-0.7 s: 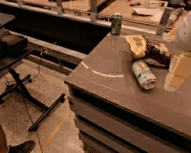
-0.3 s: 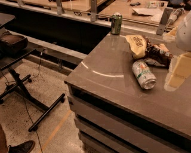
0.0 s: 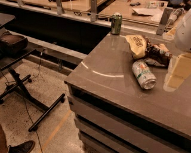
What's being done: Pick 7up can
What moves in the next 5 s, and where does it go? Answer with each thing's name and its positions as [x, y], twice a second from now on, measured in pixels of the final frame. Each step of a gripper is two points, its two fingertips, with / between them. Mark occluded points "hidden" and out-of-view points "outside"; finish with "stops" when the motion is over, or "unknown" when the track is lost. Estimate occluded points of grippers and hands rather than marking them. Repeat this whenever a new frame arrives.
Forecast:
robot gripper: [169, 90]/[165, 37] [161, 89]/[168, 38] [156, 88]/[170, 39] [152, 86]/[173, 40] [147, 80]/[178, 44] [143, 79]/[182, 52] [138, 81]/[181, 61] [134, 84]/[177, 69] [130, 88]/[174, 77] [128, 88]/[171, 77] [132, 88]/[165, 79]

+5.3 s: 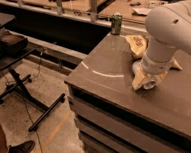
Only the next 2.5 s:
white and silver 7up can: [144, 75] [147, 73] [146, 69] [145, 59] [145, 53] [146, 47]
robot gripper: [135, 88]/[159, 82] [141, 86]/[160, 79] [141, 82]/[160, 75] [141, 74]/[160, 66] [141, 69]/[160, 60] [143, 65]/[160, 55]

